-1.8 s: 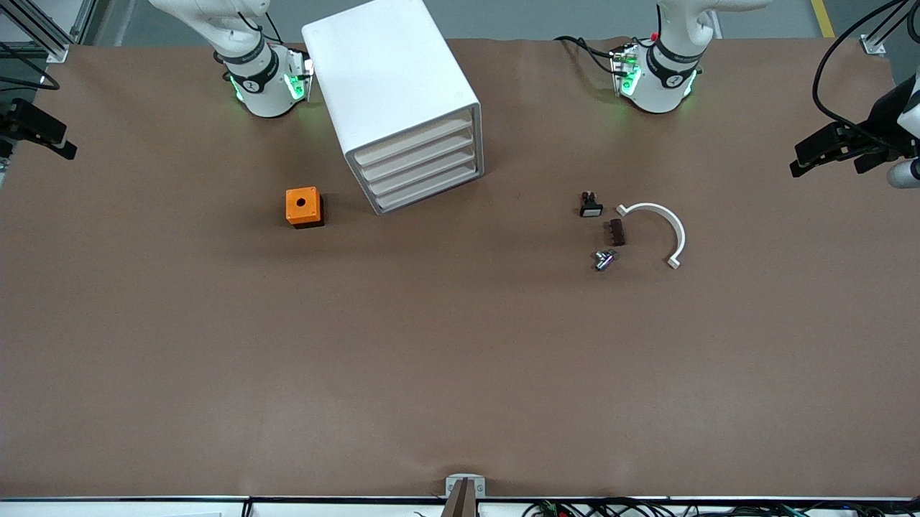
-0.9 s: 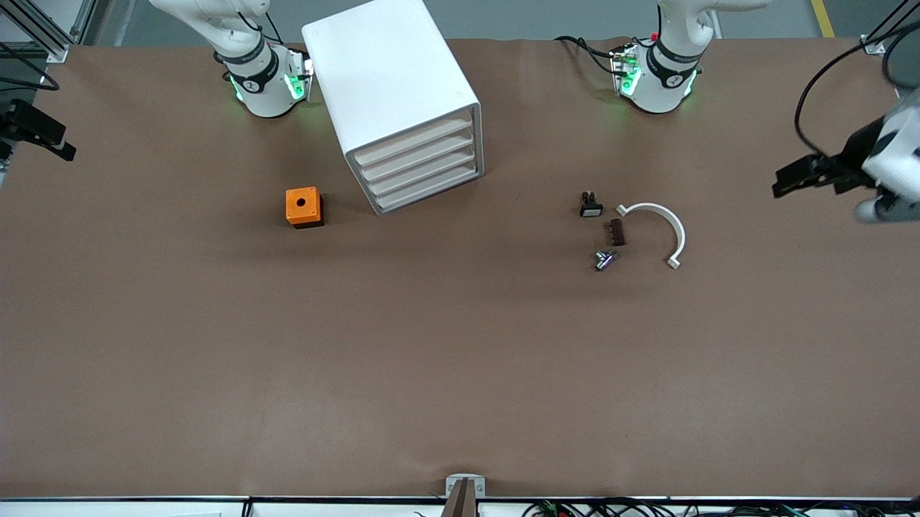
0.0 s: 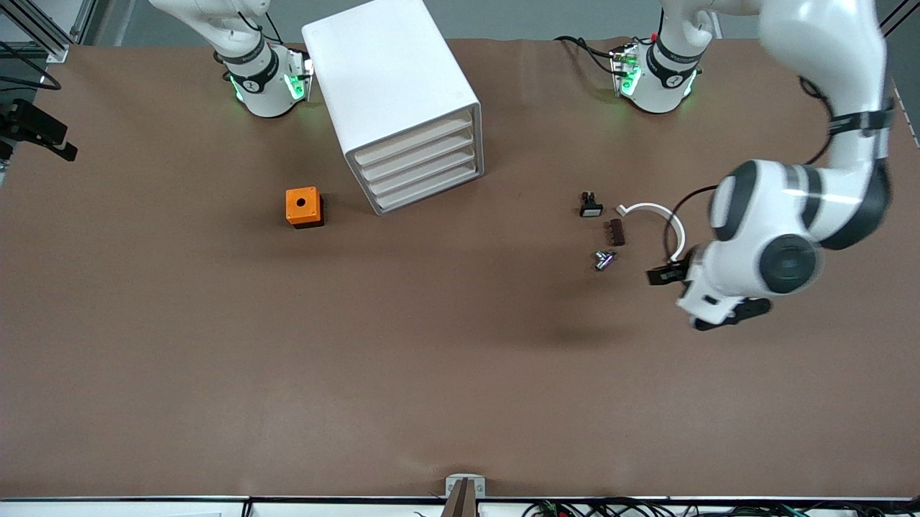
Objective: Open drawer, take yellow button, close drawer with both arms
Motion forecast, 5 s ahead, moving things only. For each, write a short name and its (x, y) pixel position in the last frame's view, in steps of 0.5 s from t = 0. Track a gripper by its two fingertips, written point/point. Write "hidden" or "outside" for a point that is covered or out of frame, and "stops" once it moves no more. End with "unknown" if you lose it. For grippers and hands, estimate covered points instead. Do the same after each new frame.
robot's left gripper: (656, 273)/(699, 259) (573, 244)/(607, 217) (529, 232)/(548, 196) (508, 219)/(515, 181) (490, 200)/(491, 167) (472, 182)/(471, 157) (456, 159)/(455, 140) (444, 129)/(443, 110) (445, 122)/(444, 107) (447, 122)/(446, 114) (447, 123)/(447, 120)

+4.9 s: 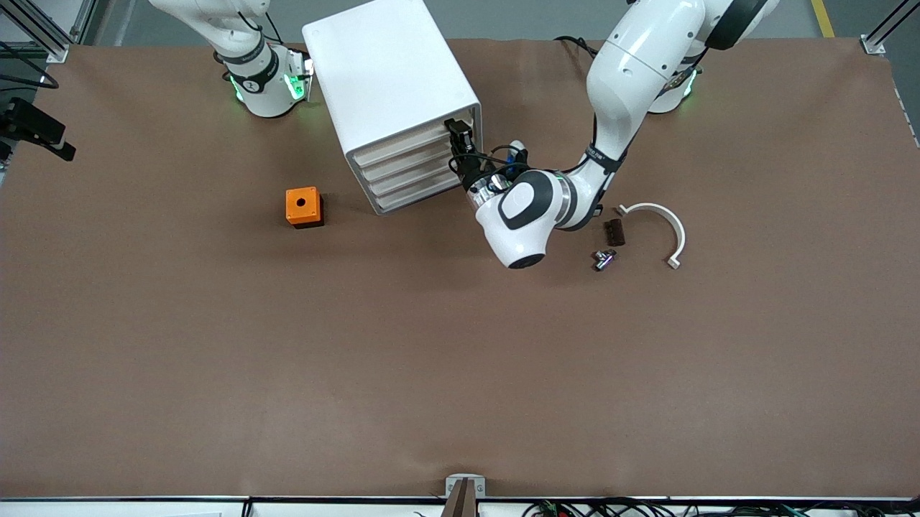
white top drawer: (391, 83) (401, 106) (411, 128) (422, 150) (425, 158) stops
yellow push button: hidden hidden (434, 143) (445, 164) (449, 171) stops
robot's left gripper: (447, 123)/(447, 120) (453, 133)/(453, 130) (469, 161)/(469, 158) (480, 185)/(479, 180) (484, 191)/(483, 185) (491, 210)/(493, 183) (503, 228)/(518, 190) (516, 242)/(544, 204) (530, 277)/(561, 248) (518, 308)/(551, 282) (516, 320)/(550, 295)
robot's right gripper: (9, 154)/(70, 155) (9, 154)/(70, 156) (16, 166)/(76, 168) (24, 206)/(81, 207) (20, 217)/(75, 219) (51, 214)/(102, 222) (149, 186)/(196, 204) (225, 168)/(271, 188) (328, 142)/(373, 161) (396, 143)/(436, 163) (418, 145)/(456, 167)

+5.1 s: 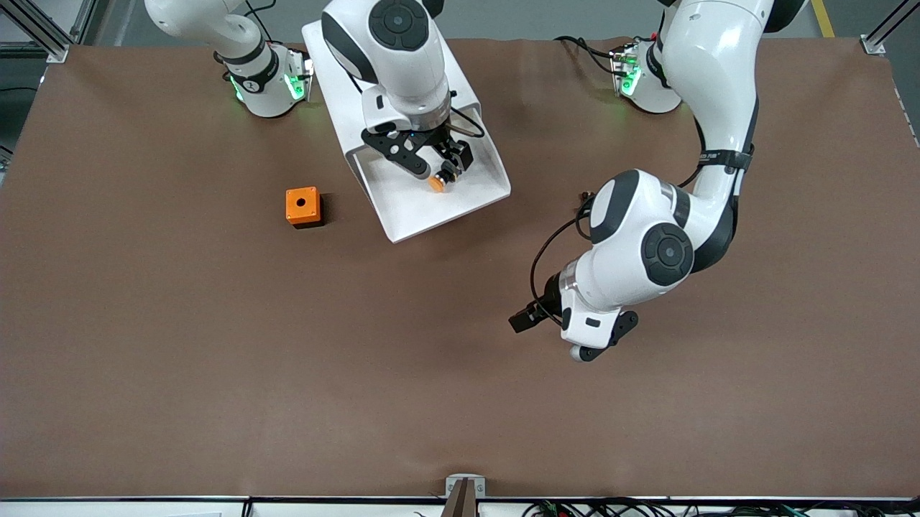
white top drawer: (425, 158) (425, 158) (425, 158) (425, 158) (425, 158) (425, 158) (425, 158) (424, 155) (419, 145) (410, 124) (403, 110)
yellow push button: (447, 172) (447, 172) (447, 172) (446, 174) (409, 186) (327, 217) (243, 267) (190, 294) (169, 300) stops
robot's left gripper: (515, 321)/(549, 298) (524, 325)/(560, 302) (525, 321)/(564, 300) (504, 308)/(544, 289) (499, 302)/(539, 284) (485, 286)/(524, 266) (461, 266)/(501, 248) (446, 244)/(485, 227) (431, 219)/(469, 201) (418, 200)/(455, 181) (407, 187)/(442, 166)
robot's right gripper: (419, 146)/(456, 168) (433, 151)/(468, 174) (435, 156)/(469, 178) (445, 165)/(460, 175) (430, 169)/(446, 180) (326, 202)/(346, 211) (240, 253)/(260, 258) (190, 285)/(207, 289) (160, 291)/(176, 293) (167, 296)/(183, 297) (137, 294)/(176, 293)

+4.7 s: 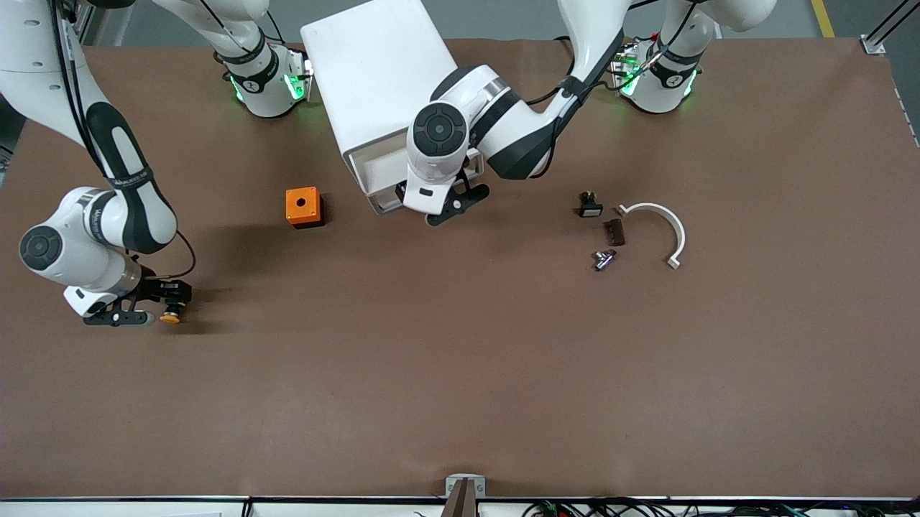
white top drawer: (405, 115) (401, 106) (396, 97) (393, 89) stops
robot's left gripper: (413, 194)/(449, 173) (405, 184)/(440, 163) (405, 182)/(437, 157) (404, 179)/(433, 151) (405, 175)/(430, 143) (406, 176)/(431, 144) (418, 199)/(446, 167) (447, 219)/(483, 194) (508, 214)/(551, 202) (605, 210)/(650, 207) (691, 212)/(739, 210)
robot's right gripper: (157, 297)/(184, 297) (112, 291)/(153, 290) (84, 255)/(132, 255) (78, 218)/(133, 220) (41, 195)/(101, 200) (28, 163)/(89, 172) (54, 154)/(109, 160) (57, 149)/(111, 156) (50, 154)/(107, 156) (36, 147)/(96, 148) (35, 148)/(95, 149)

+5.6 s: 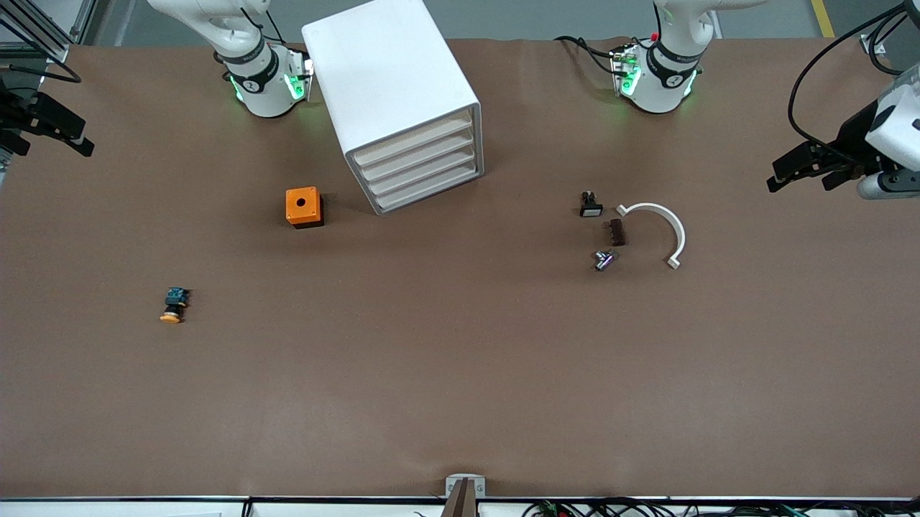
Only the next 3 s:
robot's left gripper: (772, 188)/(823, 186) (799, 188)/(856, 186) (789, 189)/(847, 188) (799, 182)/(858, 181) (800, 179)/(859, 177) (802, 171)/(864, 168) (802, 167)/(863, 165)

